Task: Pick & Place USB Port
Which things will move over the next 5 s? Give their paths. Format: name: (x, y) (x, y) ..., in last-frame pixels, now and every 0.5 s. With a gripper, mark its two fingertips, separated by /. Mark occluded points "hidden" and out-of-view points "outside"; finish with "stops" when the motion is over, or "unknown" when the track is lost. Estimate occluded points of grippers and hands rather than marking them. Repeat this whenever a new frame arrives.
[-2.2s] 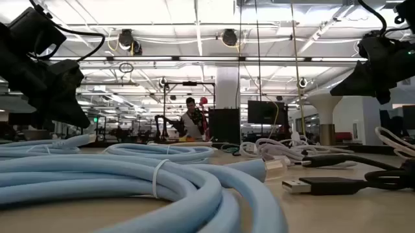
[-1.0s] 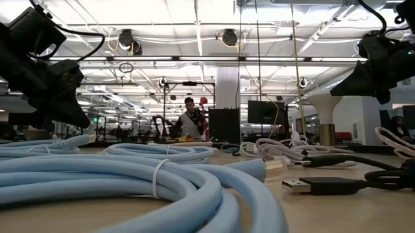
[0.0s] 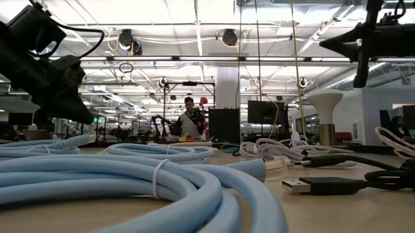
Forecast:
robot's left gripper: (93, 122)/(93, 120) (99, 117)/(100, 116) outside outside (124, 18)/(125, 17) (94, 66)/(94, 65) (133, 41)/(134, 39) (127, 60)/(127, 44) (150, 102)/(162, 94) (155, 134)/(170, 129) (161, 138)/(172, 134)
robot's right gripper: (321, 48)/(321, 48) (323, 45)/(323, 45) (328, 43)/(328, 43) (324, 48)/(324, 48) outside (240, 22)/(241, 24) (243, 13)/(245, 18) (249, 2)/(251, 8) (249, 1)/(250, 8) outside/(251, 3) outside/(251, 1)

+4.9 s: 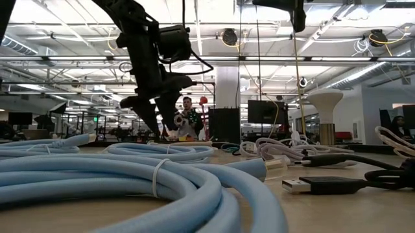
coiled white cable: (179, 145) (178, 145) (174, 142) (166, 140) (167, 144) (170, 144) (174, 119) (178, 64) (184, 35) (177, 39) (166, 39)
robot's left gripper: (159, 134)/(172, 131) (157, 156)/(167, 155) (160, 142)/(160, 142) (175, 57)/(175, 57) (150, 117)/(158, 115) (150, 148)/(161, 151) (155, 143)/(156, 143) (166, 56)/(167, 55) (176, 51)/(178, 50) (169, 54)/(171, 53) (149, 54)/(151, 53)
robot's right gripper: outside/(251, 2) outside outside (251, 8)/(253, 15) (245, 16)/(250, 36) (244, 7)/(249, 29) (244, 4)/(249, 26) (234, 6)/(240, 27) outside/(193, 18) outside/(190, 13) (184, 6)/(196, 36)

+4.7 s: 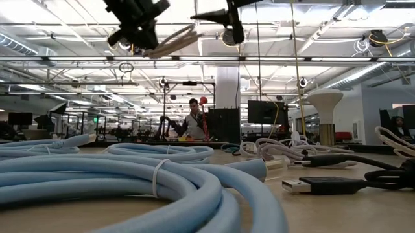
coiled white cable: (172, 43) (161, 36) (166, 28) (171, 31) (174, 25) (188, 9) hidden hidden hidden hidden hidden
robot's left gripper: (160, 55)/(162, 54) (152, 49)/(153, 48) (155, 48)/(157, 47) (162, 49)/(164, 48) (164, 41)/(166, 39) (137, 5)/outside outside outside outside outside outside
robot's right gripper: (184, 1)/(191, 21) (185, 11)/(198, 41) (186, 6)/(196, 35) outside/(191, 25) (186, 7)/(187, 12) outside outside outside outside outside outside

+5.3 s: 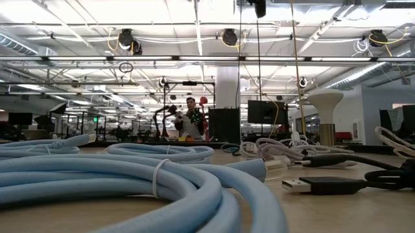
coiled white cable: hidden hidden hidden hidden hidden hidden hidden hidden (207, 30) (206, 25) (206, 14)
robot's left gripper: outside outside outside outside outside outside outside outside (157, 12)/outside (179, 23)/(181, 6) (197, 7)/(197, 4)
robot's right gripper: outside outside outside outside outside outside outside outside (223, 37)/(224, 40) (217, 31)/(218, 34) (216, 23)/(217, 27)

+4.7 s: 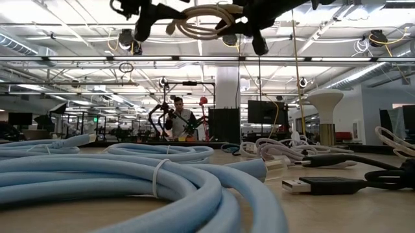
coiled white cable: (204, 21) (207, 10) (185, 1) hidden hidden (31, 19) hidden hidden hidden (101, 25) (86, 53)
robot's left gripper: (189, 15)/(191, 0) (197, 4)/(197, 1) outside outside outside outside outside outside outside outside (88, 47)/(87, 47)
robot's right gripper: (215, 29)/(216, 32) (218, 17)/(219, 21) outside outside/(235, 1) outside/(235, 3) outside outside/(235, 7) outside/(216, 16) outside/(216, 17) outside/(219, 14) outside/(219, 6)

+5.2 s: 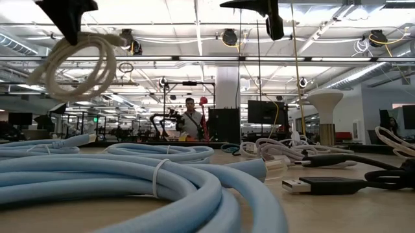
coiled white cable: (79, 67) (16, 41) (16, 45) (2, 6) hidden hidden hidden hidden hidden hidden hidden
robot's left gripper: (74, 46)/(73, 46) outside (4, 30)/(2, 29) outside outside outside outside outside outside outside outside

